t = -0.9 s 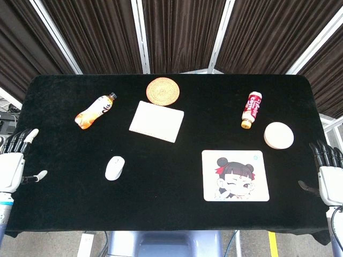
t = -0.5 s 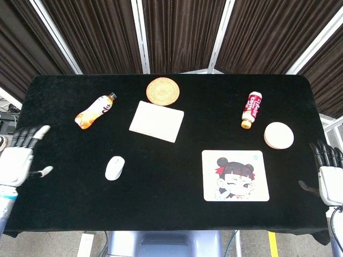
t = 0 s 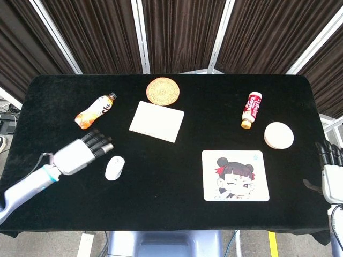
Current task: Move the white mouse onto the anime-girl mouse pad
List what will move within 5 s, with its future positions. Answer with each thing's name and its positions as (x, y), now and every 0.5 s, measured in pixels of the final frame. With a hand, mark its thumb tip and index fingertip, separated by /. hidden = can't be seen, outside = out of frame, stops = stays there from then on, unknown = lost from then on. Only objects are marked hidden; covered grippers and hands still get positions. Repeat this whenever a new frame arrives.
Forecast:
white computer mouse: (115, 168) (115, 168) (116, 169) (123, 166) (138, 161) hidden hidden (177, 165) stops
left robot hand: (112, 146)/(110, 139) (129, 165)/(132, 159) (130, 170)/(132, 164) (136, 170)/(138, 163) (157, 164)/(158, 157) (187, 166)/(189, 160) (188, 161)/(193, 155) (183, 131)/(180, 124) (104, 130)/(107, 97) (53, 155)/(43, 112) (50, 160)/(38, 119)
right robot hand: (303, 180)/(317, 143) (309, 181)/(324, 144) (311, 181)/(327, 144) (312, 181)/(328, 143) (313, 180)/(329, 143) (317, 178)/(336, 142) (318, 178)/(336, 143) (314, 179)/(331, 143) (293, 177)/(300, 140) (229, 164)/(219, 142) (198, 179)/(177, 156)

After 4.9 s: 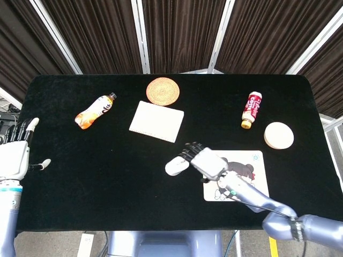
white computer mouse: (177, 165) (177, 165) (177, 167) (178, 170) hidden hidden hidden hidden hidden hidden (230, 177)
left robot hand: (50, 160)/(38, 119) (49, 159)/(38, 118) (47, 159)/(37, 117) (46, 158)/(36, 117) (47, 158)/(37, 118) (50, 158)/(41, 118) stops
right robot hand: (202, 180)/(179, 155) (184, 175)/(170, 159) (178, 173)/(167, 162) (179, 176)/(167, 166) (195, 176)/(184, 169) (219, 176)/(210, 173) (230, 181)/(221, 178) (225, 182)/(217, 177) (221, 180)/(213, 175) (219, 179)/(208, 175) (225, 161)/(218, 154)

